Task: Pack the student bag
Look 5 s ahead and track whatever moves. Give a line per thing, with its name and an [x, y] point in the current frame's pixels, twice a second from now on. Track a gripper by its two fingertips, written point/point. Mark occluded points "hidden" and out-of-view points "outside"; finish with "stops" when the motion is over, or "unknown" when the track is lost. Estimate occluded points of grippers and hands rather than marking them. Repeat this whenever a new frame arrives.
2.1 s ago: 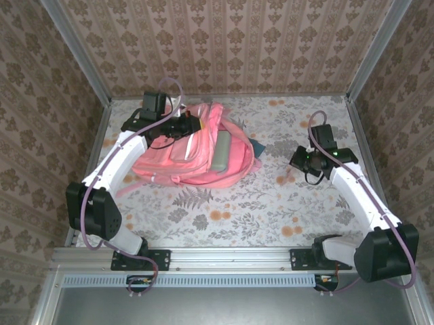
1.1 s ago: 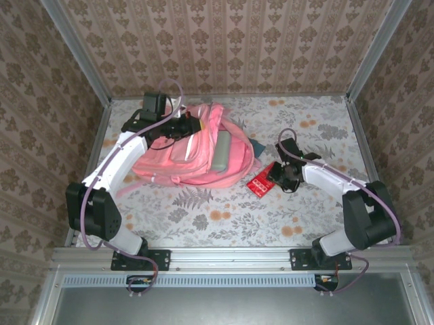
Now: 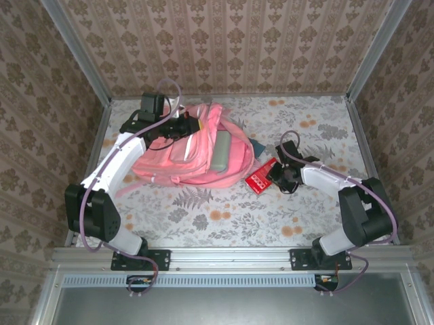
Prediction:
flat red packet: [264, 175] [259, 169] [256, 167] [255, 166] [256, 162] [261, 149] hidden hidden hidden hidden hidden
robot's left gripper: [201, 128]/[201, 128] [201, 128]/[201, 128] [201, 127]/[201, 127] [200, 127]/[200, 127] [199, 127]/[199, 127] [198, 125]/[198, 125] [198, 125]/[198, 125] [196, 124]/[196, 124] stops
robot's right gripper: [270, 180]/[277, 185] [265, 176]/[270, 180] [262, 173]/[268, 177] [257, 169]/[261, 173] [264, 169]/[265, 169] [264, 151]/[264, 151] [221, 145]/[221, 146] [213, 143]/[223, 147] [253, 137]/[262, 141] [255, 142]/[266, 145] [249, 143]/[263, 144]

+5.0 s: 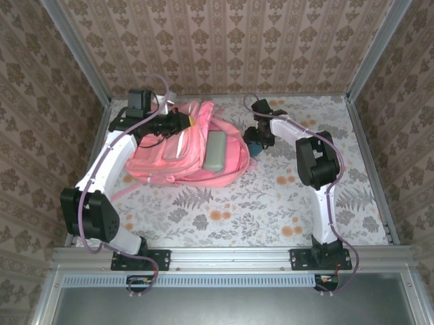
dark teal wallet: [252, 146] [267, 166] [268, 169] [267, 168] [266, 168] [254, 157] [233, 150] [233, 156] [233, 156] [233, 156] [239, 156]
robot's left gripper: [193, 124]/[193, 124] [193, 125]/[193, 125] [193, 127]/[193, 127] [192, 127]/[192, 127] [192, 127]/[192, 127] [189, 122]/[189, 122] [188, 122]/[188, 122] [188, 123]/[188, 123] [189, 123]/[189, 123] [192, 126]/[192, 126] [212, 131]/[212, 131]
robot's right gripper: [249, 143]/[263, 144] [267, 164]/[284, 168] [258, 164]/[279, 166] [255, 175]/[276, 173] [261, 175]/[275, 173] [256, 166]/[269, 164] [224, 157]/[237, 155] [221, 158]/[243, 159] [239, 148]/[252, 148] [247, 154]/[248, 154] [255, 152]/[258, 153]

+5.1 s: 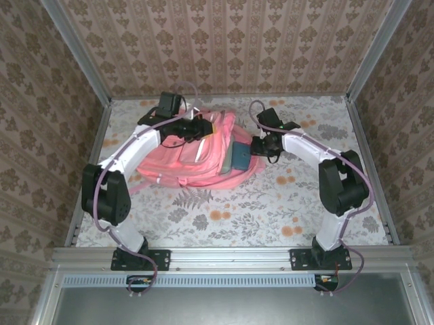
pink backpack: [197, 150] [197, 149] [196, 149] [195, 149] [197, 145] [200, 141] stops
robot's left gripper: [213, 133]/[214, 132] [178, 134]/[187, 127] [164, 188]/[171, 180] [173, 191]/[178, 184] [178, 180]/[178, 180] [178, 172]/[178, 172] [180, 171]/[180, 171] [180, 170]/[180, 170] [180, 171]/[180, 171] [176, 170]/[176, 170] [180, 162]/[180, 162]
robot's right gripper: [254, 152]/[261, 153] [248, 152]/[269, 155] [230, 161]/[251, 162] [225, 166]/[247, 165] [219, 172]/[241, 169] [209, 181]/[226, 175] [192, 198]/[202, 193] [186, 187]/[193, 183] [196, 184]/[197, 184] [203, 186]/[206, 185] [184, 188]/[192, 183]

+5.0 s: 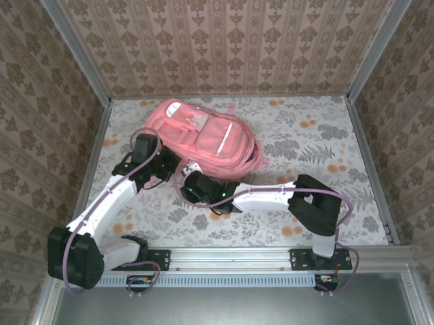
robot's left gripper: [180, 162]/[180, 162] [178, 161]/[178, 161] [176, 161]/[176, 161] [174, 160]/[174, 160] [177, 161]/[177, 161] [177, 158]/[177, 158] [174, 159]/[174, 159] [175, 163]/[175, 163] [173, 168]/[178, 165] [198, 163]/[206, 167] [203, 164]/[212, 175]
robot's right gripper: [184, 188]/[192, 183] [187, 176]/[191, 174] [197, 177]/[198, 177] [196, 182]/[200, 180] [182, 176]/[190, 171] [191, 167]/[191, 166] [205, 173]/[205, 173] [209, 172]/[213, 170] [216, 171]/[223, 169] [239, 165]/[249, 165] [249, 170]/[259, 170]

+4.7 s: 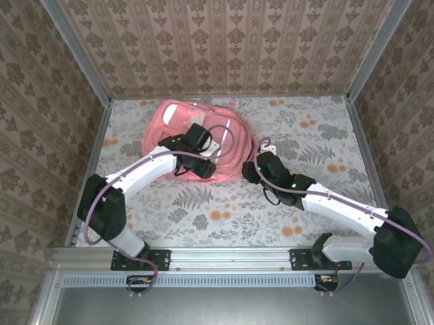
pink backpack: [199, 140] [201, 138] [203, 136] stops
robot's left gripper: [201, 166]/[210, 172] [202, 166]/[210, 177] [206, 167]/[206, 167] [217, 145]/[217, 145] [218, 146]/[218, 146] [217, 146]/[217, 146] [216, 146]/[216, 146] [216, 146]/[216, 146] [216, 146]/[216, 146] [215, 148]/[215, 148] [205, 153]/[211, 155]
robot's right gripper: [246, 166]/[255, 166] [250, 170]/[259, 171] [247, 173]/[255, 174] [232, 176]/[238, 176] [212, 175]/[217, 175] [209, 170]/[214, 172] [203, 168]/[209, 170] [200, 169]/[202, 169] [214, 172]/[214, 172] [217, 169]/[221, 170] [240, 152]/[256, 156]

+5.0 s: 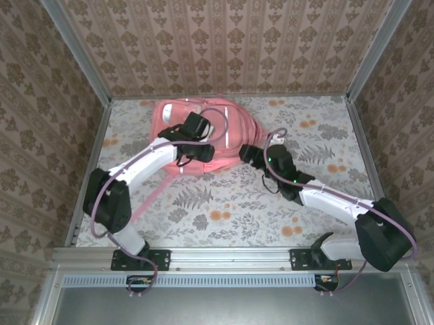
pink backpack: [205, 135] [204, 135] [199, 136] [193, 137] [191, 137] stops
robot's left gripper: [203, 153]/[210, 155] [180, 188]/[191, 185] [168, 177]/[177, 172] [180, 191]/[184, 189] [176, 180]/[178, 179] [161, 174]/[164, 170] [162, 173]/[165, 170] [160, 177]/[165, 173] [163, 178]/[170, 177] [169, 176]/[173, 176] [177, 176]/[177, 176]
robot's right gripper: [243, 148]/[259, 152] [250, 132]/[264, 138] [244, 147]/[244, 147] [234, 160]/[235, 160] [231, 161]/[232, 161] stops

